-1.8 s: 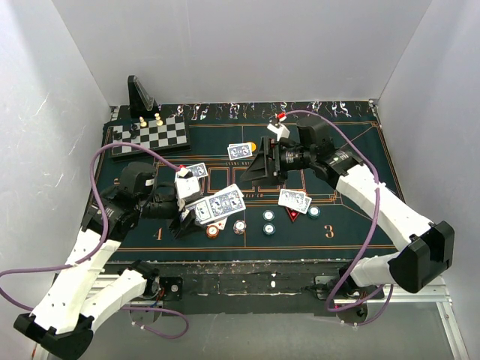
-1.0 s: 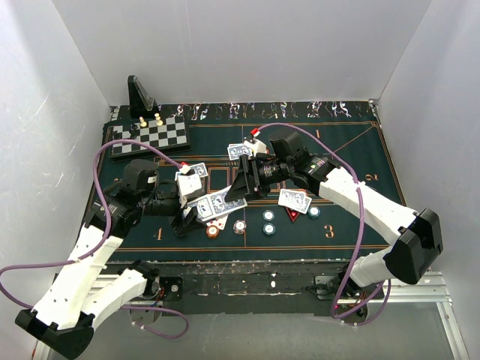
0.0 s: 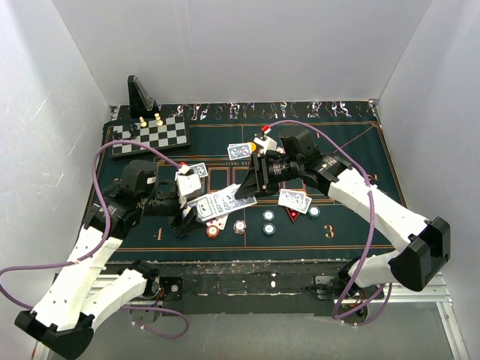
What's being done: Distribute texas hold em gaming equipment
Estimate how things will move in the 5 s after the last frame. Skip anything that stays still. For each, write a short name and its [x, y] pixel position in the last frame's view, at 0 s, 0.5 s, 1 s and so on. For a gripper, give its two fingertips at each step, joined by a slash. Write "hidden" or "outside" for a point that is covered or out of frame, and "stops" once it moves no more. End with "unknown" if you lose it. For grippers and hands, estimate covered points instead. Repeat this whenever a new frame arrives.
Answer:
six of hearts card: [238, 197] [244, 194] [249, 188] [254, 180] [251, 195] [232, 233] stops
robot's right gripper: [235, 195]/[241, 196] [242, 191]/[246, 192] [249, 185]/[251, 186] [254, 176]/[255, 176] [263, 146]/[263, 146] [261, 147]/[261, 147] [256, 154]/[256, 154] [246, 187]/[255, 188] [232, 201]/[241, 201] [231, 202]/[241, 202] [234, 197]/[245, 199]

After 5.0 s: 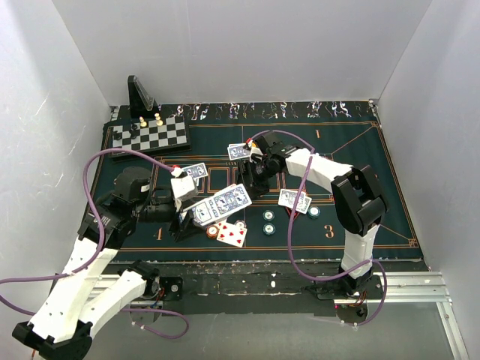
deck of blue-backed cards: [216, 205] [215, 205] [214, 206] [214, 206] [218, 203] [220, 197] stops
ten of hearts card: [232, 200] [231, 199] [230, 200] [229, 200] [230, 197] [230, 192] [231, 191] [231, 191] [235, 190] stops
robot's left gripper: [201, 209]/[207, 228] [201, 209]/[207, 228] [201, 210]/[207, 229] [201, 210]/[207, 229] [203, 206]/[210, 223] [205, 201]/[213, 217] stops
robot's right gripper: [234, 197]/[245, 198] [234, 195]/[246, 197] [238, 189]/[251, 192] [248, 170]/[263, 175] [246, 168]/[259, 172] [237, 176]/[250, 179] [231, 183]/[244, 185] [228, 185]/[240, 188] [233, 186]/[241, 188] [237, 182]/[244, 184] [237, 180]/[243, 182]

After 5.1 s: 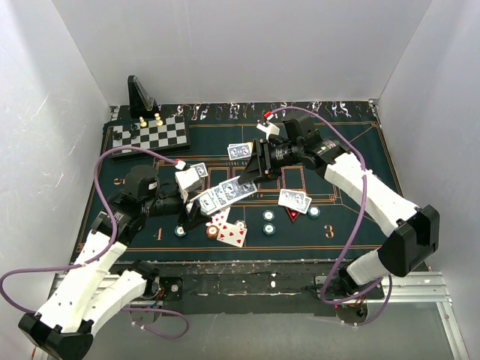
ten of hearts card: [239, 188] [239, 187] [241, 187] [241, 185] [237, 186] [238, 183] [241, 176] [242, 173] [243, 189] [243, 214] [243, 214]
robot's right gripper: [239, 180]/[245, 181] [243, 183]/[246, 183] [245, 182]/[248, 182] [248, 178]/[250, 178] [247, 176]/[247, 176] [250, 173]/[250, 173] [251, 163]/[251, 163] [252, 161]/[252, 161] [250, 158]/[250, 158] [254, 171]/[254, 171] [243, 197]/[256, 203]

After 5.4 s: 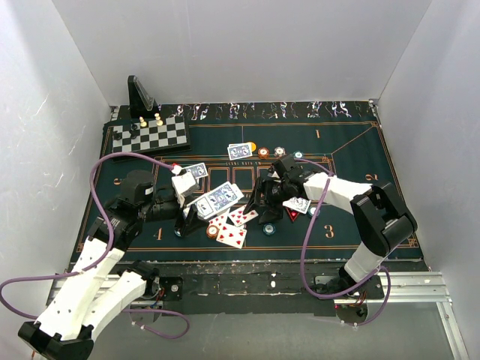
ten of hearts card: [243, 214] [243, 214] [241, 214] [236, 212] [237, 203] [228, 195] [186, 231] [192, 249] stops
robot's right gripper: [244, 212]/[258, 221] [239, 214]/[253, 222] [240, 212]/[251, 220] [243, 211]/[245, 213] [245, 201]/[245, 201] [221, 203]/[221, 203] [182, 221]/[182, 221] [186, 227]/[197, 228] [222, 183]/[233, 187] [234, 177]/[243, 182] [219, 198]/[229, 200]

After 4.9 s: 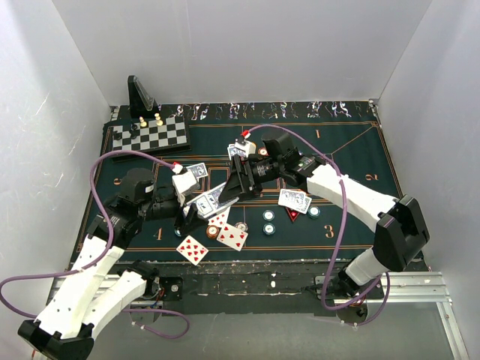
blue-backed playing card: [221, 196] [219, 194] [219, 191] [223, 186] [228, 178] [241, 167] [243, 182] [242, 186] [244, 191] stops
robot's right gripper: [219, 198]/[229, 200] [220, 196]/[227, 198] [225, 190]/[230, 191] [228, 186]/[231, 187] [233, 177]/[233, 177] [249, 161]/[249, 161] [246, 181]/[246, 181] [245, 184]/[245, 184] [243, 185]/[258, 191] [241, 162]/[254, 168] [218, 187]/[231, 191]

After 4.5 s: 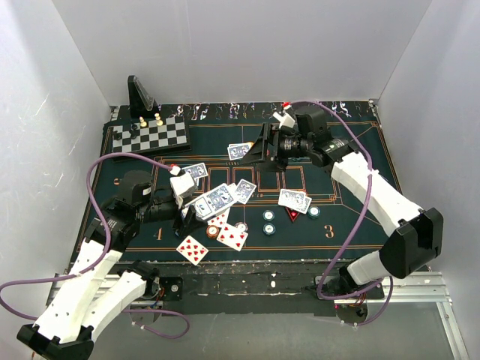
blue-backed playing card: [220, 198] [220, 199] [222, 197] [227, 191] [232, 188] [235, 187] [240, 181] [239, 179] [240, 171] [246, 154] [250, 162]
robot's right gripper: [241, 162]/[254, 168] [218, 187]/[231, 191] [216, 196]/[224, 199] [223, 189]/[230, 192] [229, 185]/[235, 187] [234, 183]/[239, 186] [240, 177]/[243, 179] [239, 174]/[241, 175] [237, 168]/[238, 168] [239, 162]/[239, 162] [257, 145]/[257, 145]

